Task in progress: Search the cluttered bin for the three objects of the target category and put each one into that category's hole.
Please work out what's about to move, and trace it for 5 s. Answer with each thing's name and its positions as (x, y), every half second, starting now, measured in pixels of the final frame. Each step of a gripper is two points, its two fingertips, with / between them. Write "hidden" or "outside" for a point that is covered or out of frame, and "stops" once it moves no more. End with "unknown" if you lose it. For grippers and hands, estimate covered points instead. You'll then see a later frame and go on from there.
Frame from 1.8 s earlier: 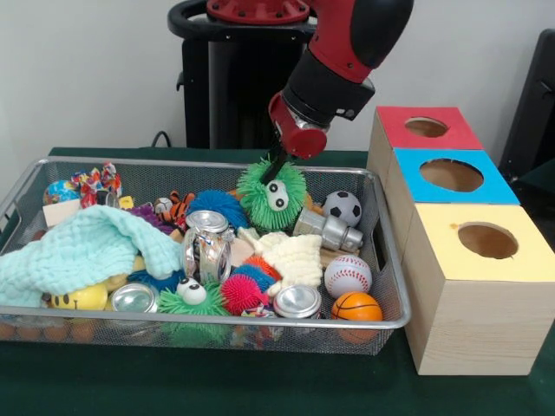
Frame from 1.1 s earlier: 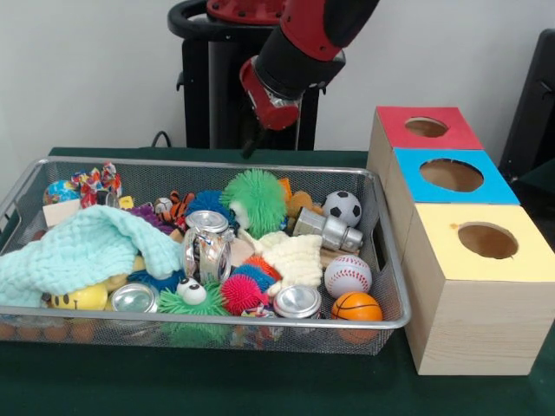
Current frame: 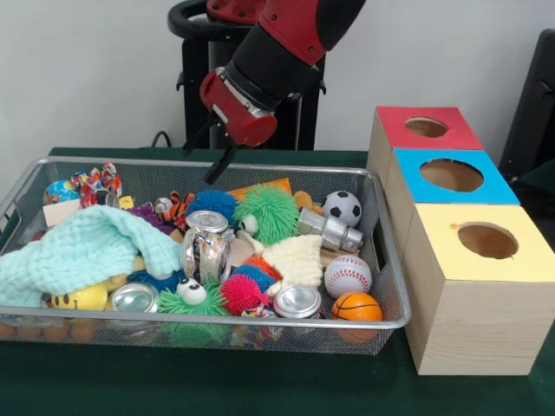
green spiky ball with eyes: (265, 215) (265, 215) (265, 215) (265, 215) (268, 215) (269, 215) (273, 204) (276, 171) (264, 146) (174, 166) (157, 184)
gripper: (200, 168)/(184, 147) (201, 178)/(184, 157) (230, 193)/(215, 173) (251, 206)/(238, 187) (259, 212)/(248, 194) (256, 205)/(256, 205) (261, 196)/(261, 196) (273, 143)/(273, 143) (251, 127)/(251, 127) (169, 141)/(169, 141) (147, 150)/(147, 150)

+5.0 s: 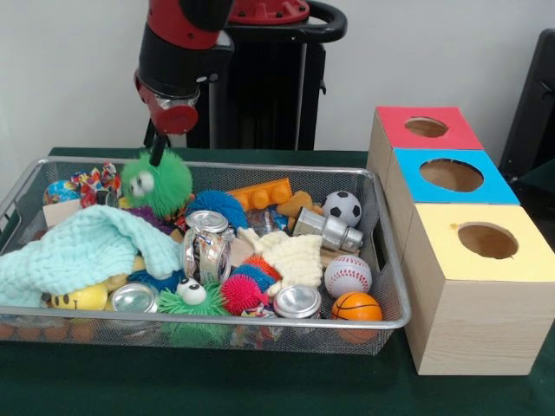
green spiky ball with eyes: (157, 184) (148, 189) stops
gripper: (146, 150)/(146, 150) (170, 172)/(157, 153) (184, 176)/(168, 157) (237, 185)/(218, 166) (251, 189)/(233, 170) (237, 209)/(219, 191) (241, 234)/(224, 216) (258, 240)/(242, 222) (283, 203)/(270, 183) (294, 178)/(283, 158) (286, 188)/(276, 168)

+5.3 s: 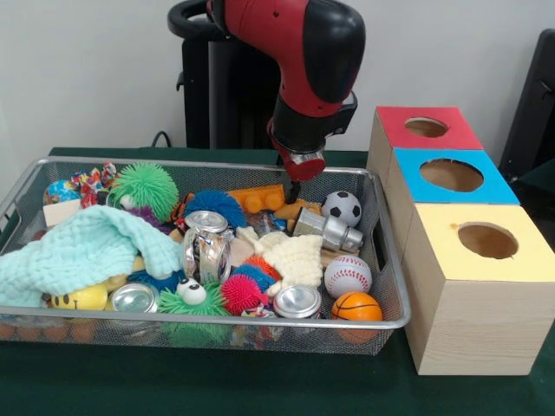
gripper: (284, 195)/(273, 175) (284, 193)/(273, 174) (282, 190)/(271, 170) (280, 182)/(270, 161) (276, 180)/(265, 158) (269, 184)/(257, 162) (258, 208)/(245, 186) (255, 217)/(241, 196) (259, 230)/(246, 209) (258, 225)/(246, 205) (268, 203)/(257, 183)

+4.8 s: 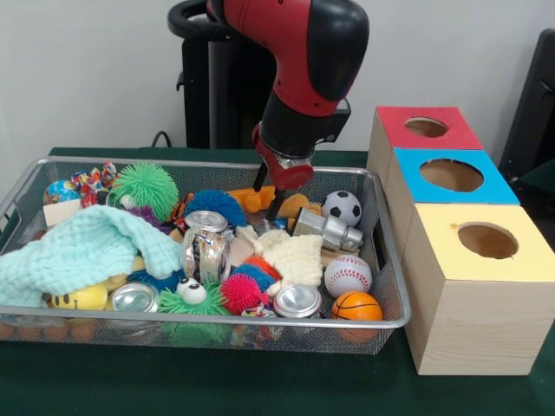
orange toy brick: (250, 200) (248, 204) (247, 206) (243, 208) (234, 210) (225, 212) (217, 213) stops
brown plush toy: (297, 211) (297, 211) (297, 211) (295, 212) (288, 213) (280, 213) stops
gripper: (263, 211)/(252, 191) (275, 205)/(265, 186) (272, 213)/(261, 194) (269, 214)/(259, 195) (260, 216)/(248, 199) (245, 212)/(239, 204) (233, 212)/(227, 204) (226, 222)/(213, 202) (222, 223)/(209, 203) (223, 224)/(210, 204) (230, 223)/(219, 202)

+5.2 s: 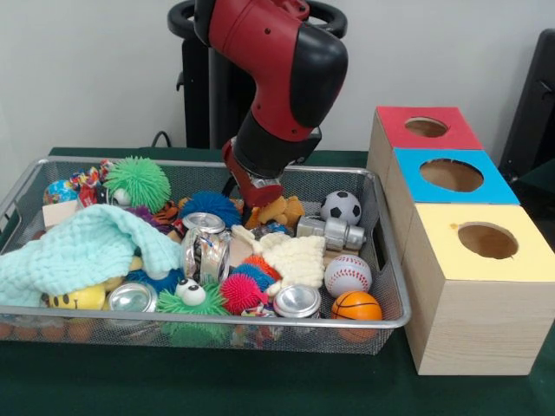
gripper: (229, 222)/(218, 202) (233, 212)/(224, 191) (246, 214)/(235, 193) (259, 249)/(249, 229) (252, 270)/(243, 252) (299, 236)/(288, 217) (322, 207)/(311, 187) (259, 195)/(251, 174) (226, 191)/(218, 170) (226, 203)/(216, 182) (239, 204)/(228, 183)

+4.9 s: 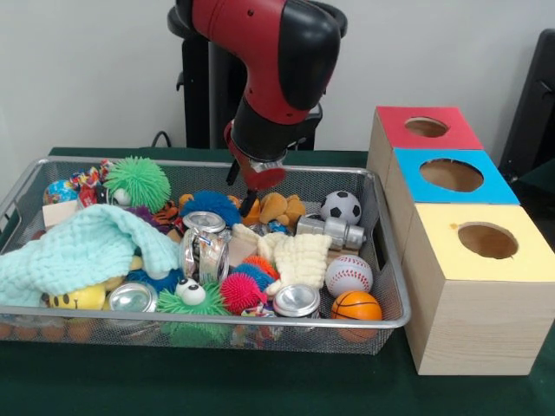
brown plush toy: (282, 211) (282, 211) (282, 211) (283, 210) (284, 209) (290, 210) (293, 209) (298, 206) (299, 201) (303, 194) (310, 187)
crushed clear plastic bottle: (268, 232) (268, 232) (268, 232) (270, 232) (273, 227) (280, 222) (282, 220) (287, 213) (300, 200) (313, 185) (333, 175)
cream knitted cloth: (295, 259) (295, 259) (295, 259) (296, 260) (298, 258) (298, 258) (298, 258) (297, 256) (297, 255) (300, 249) (304, 246)
silver metal fitting: (330, 232) (330, 232) (330, 232) (330, 232) (332, 226) (332, 231) (333, 230) (334, 228) (336, 222) (339, 218) (345, 221)
gripper: (236, 204)/(226, 183) (240, 206)/(229, 185) (238, 231)/(228, 211) (247, 248)/(237, 229) (248, 248)/(241, 230) (261, 245)/(260, 239) (266, 243)/(265, 238) (270, 236)/(269, 230) (279, 226)/(279, 220) (289, 207)/(288, 202) (313, 192)/(312, 188)

